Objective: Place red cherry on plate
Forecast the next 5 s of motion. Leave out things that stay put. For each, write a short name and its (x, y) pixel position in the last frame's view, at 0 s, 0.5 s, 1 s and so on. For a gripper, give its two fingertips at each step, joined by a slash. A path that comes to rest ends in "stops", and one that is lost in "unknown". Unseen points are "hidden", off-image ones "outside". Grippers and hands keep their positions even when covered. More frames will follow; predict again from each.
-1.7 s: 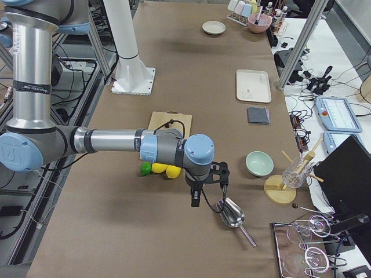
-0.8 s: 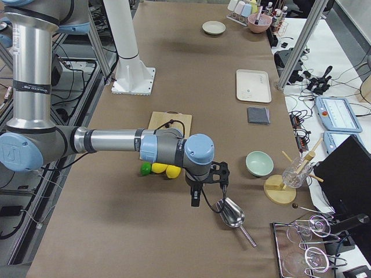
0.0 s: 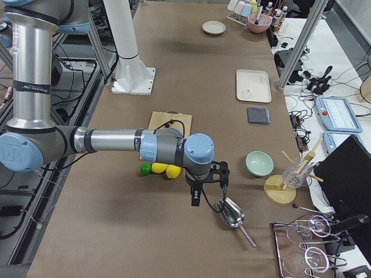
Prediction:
robot's left gripper: outside outside outside outside outside/(208, 3) (213, 12)/(211, 16) (212, 18)/(209, 22) (209, 21)/(207, 25) (208, 24)/(207, 25) (214, 19)/(214, 19) (221, 14)/(221, 14)

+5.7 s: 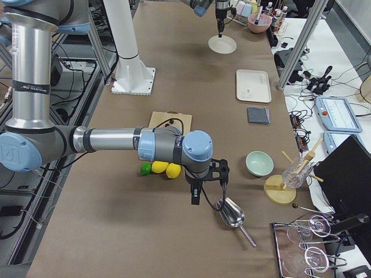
round cream plate: (223, 44) (216, 56) (210, 67) (203, 79) stops
pair of dark red cherries: (169, 123) hidden hidden hidden hidden hidden (169, 123) (169, 123) (170, 123) (171, 122) (181, 104)
robot's left gripper: (218, 37)/(218, 37) (206, 62)/(206, 62) (198, 70)/(198, 70) (204, 60)/(206, 63) (219, 43)/(220, 47) (224, 33)/(225, 38) (225, 31)/(226, 36) (225, 29)/(226, 34) (225, 28)/(226, 33) (225, 28)/(226, 33) (228, 22)/(228, 27)
robot's right gripper: (196, 178)/(196, 200) (196, 178)/(195, 200) (197, 175)/(197, 197) (203, 148)/(202, 167) (202, 123)/(201, 140) (187, 111)/(191, 125) (175, 108)/(180, 120) (171, 115)/(175, 124) (169, 118)/(173, 127) (173, 121)/(174, 124) (182, 106)/(183, 109)

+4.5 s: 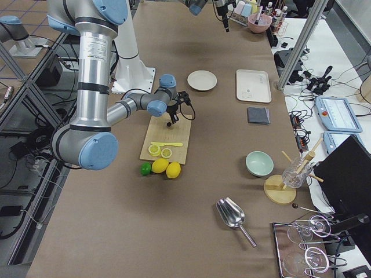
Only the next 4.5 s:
pair of dark red cherries: (171, 122) (182, 103) (192, 86) (200, 78) (202, 80) hidden hidden hidden hidden (203, 81)
robot's left gripper: (225, 28)/(226, 33) (228, 22)/(228, 27) (224, 16)/(226, 21) (221, 14)/(223, 19) (220, 14)/(222, 19) (220, 12)/(222, 16) (218, 4)/(219, 9) outside outside outside
robot's right gripper: (173, 120)/(174, 123) (182, 105)/(184, 107) (194, 83)/(195, 85) (203, 78)/(203, 80) (205, 76)/(205, 80) (213, 74)/(211, 83) (222, 114)/(223, 126) (213, 157)/(215, 175) (206, 178)/(206, 198) (204, 181)/(203, 201)

